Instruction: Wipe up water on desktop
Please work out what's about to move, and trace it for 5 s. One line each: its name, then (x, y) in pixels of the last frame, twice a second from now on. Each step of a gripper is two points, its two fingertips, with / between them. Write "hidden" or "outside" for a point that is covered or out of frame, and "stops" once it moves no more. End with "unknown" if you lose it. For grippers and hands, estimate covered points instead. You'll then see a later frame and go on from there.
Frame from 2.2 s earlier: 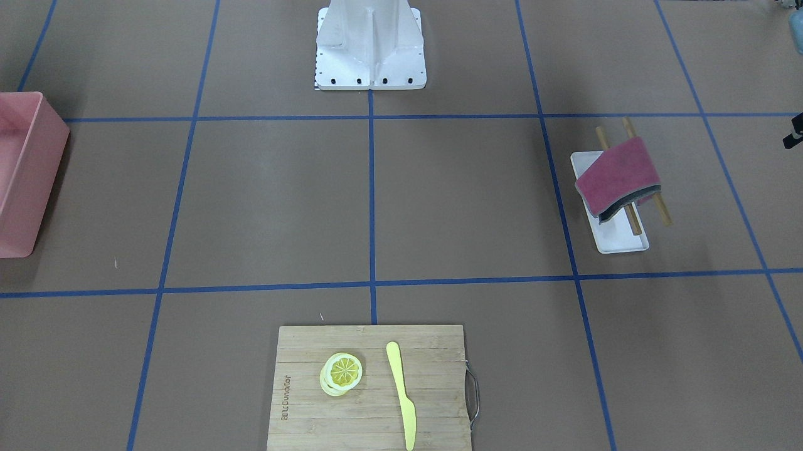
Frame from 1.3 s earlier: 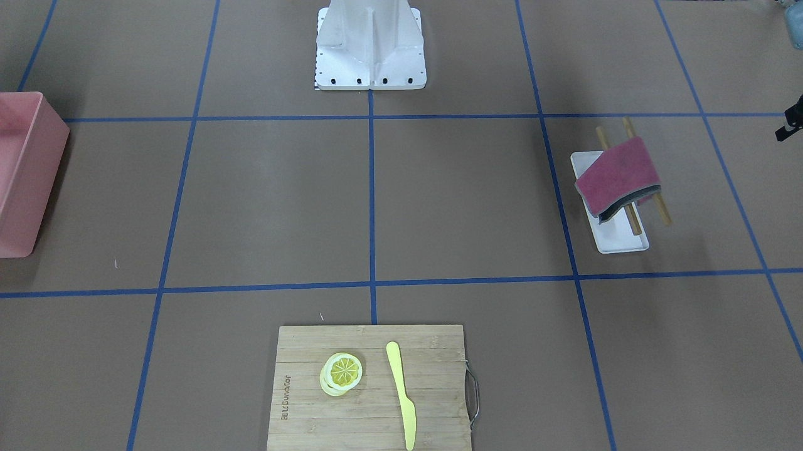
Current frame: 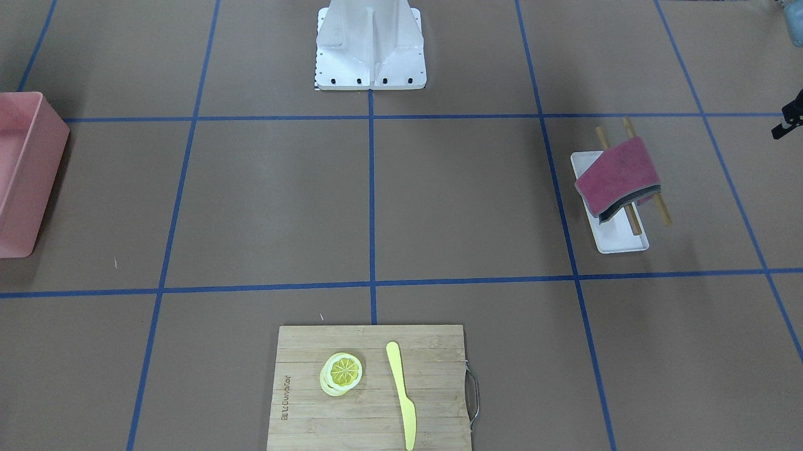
pink cloth with grey edge: (619, 178) (619, 178) (619, 178) (619, 178) (619, 178) (619, 178) (620, 177) (620, 177) (612, 175) (568, 168) (468, 166)
robot's left gripper: outside/(776, 136) outside/(775, 132) (777, 154)/(735, 145) (711, 150)/(673, 148) (689, 153)/(652, 153) (673, 163)/(640, 163) (660, 168)/(637, 168) (650, 170)/(645, 170) (642, 162)/(641, 162) (603, 150)/(602, 150) (477, 145)/(476, 144)

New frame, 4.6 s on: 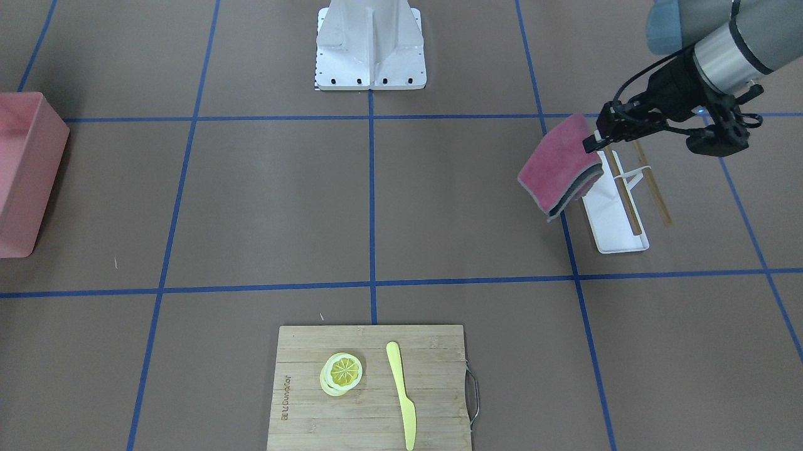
pink cloth with grey edge: (560, 167) (445, 166) (376, 173) (313, 182) (255, 190) (244, 181) (238, 175) (236, 172) (233, 172) (228, 172) (234, 168)
robot's left gripper: (587, 149)/(586, 149) (447, 147)/(446, 147) (331, 155)/(330, 156) (273, 176)/(272, 177) (255, 172)/(254, 172) (244, 164)/(243, 164) (235, 156)/(234, 157) (232, 153)/(231, 154) (232, 151)/(231, 151) (263, 132)/(235, 144) (331, 116)/(293, 130)
robot's right gripper: outside outside (88, 111)/(44, 148) (195, 115)/(155, 151) (239, 116)/(199, 153) (246, 119)/(209, 155) (241, 127)/(205, 161) (235, 134)/(211, 156) (221, 145)/(219, 147) (220, 145)/(218, 147) (232, 146)/(230, 147)

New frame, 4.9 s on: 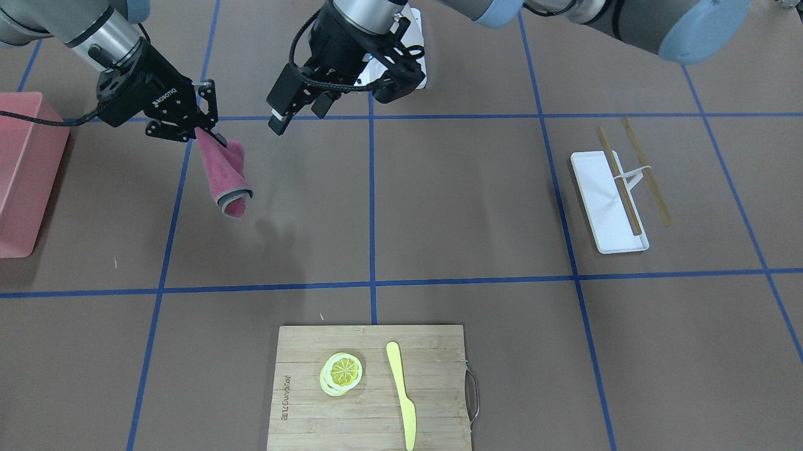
pink cloth with grey edge: (225, 172) (265, 155) (306, 138) (267, 150) (219, 157) (218, 159) (250, 162) (281, 165) (286, 164) (290, 162) (295, 160)
robot's left gripper: (314, 116)/(275, 131) (417, 129)/(380, 137) (536, 167)/(502, 177) (611, 176)/(575, 185) (714, 168)/(670, 171) (758, 159)/(709, 156) (757, 157)/(708, 153) (749, 155)/(702, 150) stops
robot's right gripper: (224, 146)/(222, 147) (274, 139)/(272, 140) (318, 111)/(316, 112) (270, 127)/(268, 128) (191, 137)/(189, 137) (251, 127)/(249, 127) (331, 125)/(329, 125) (283, 140)/(281, 140) (190, 135)/(188, 136) (242, 135)/(240, 135) (291, 135)/(289, 135)

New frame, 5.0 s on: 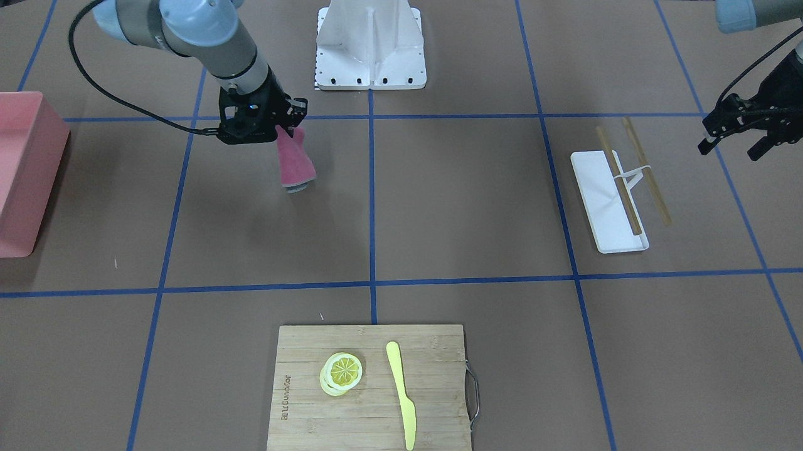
pink cloth with grey edge: (295, 160) (182, 159) (95, 159) (58, 164) (21, 169) (4, 172) stops
robot's left gripper: (750, 158)/(703, 152) (750, 159)/(703, 153) (751, 160)/(704, 155) (751, 159)/(704, 154) (750, 159)/(704, 153) (752, 156)/(705, 150) (777, 152)/(729, 143) outside/(791, 147) outside/(800, 141) outside/(794, 138) outside/(791, 128)
robot's right gripper: (290, 134)/(288, 134) (203, 131)/(201, 131) (60, 128)/(58, 128) outside outside outside outside outside stops

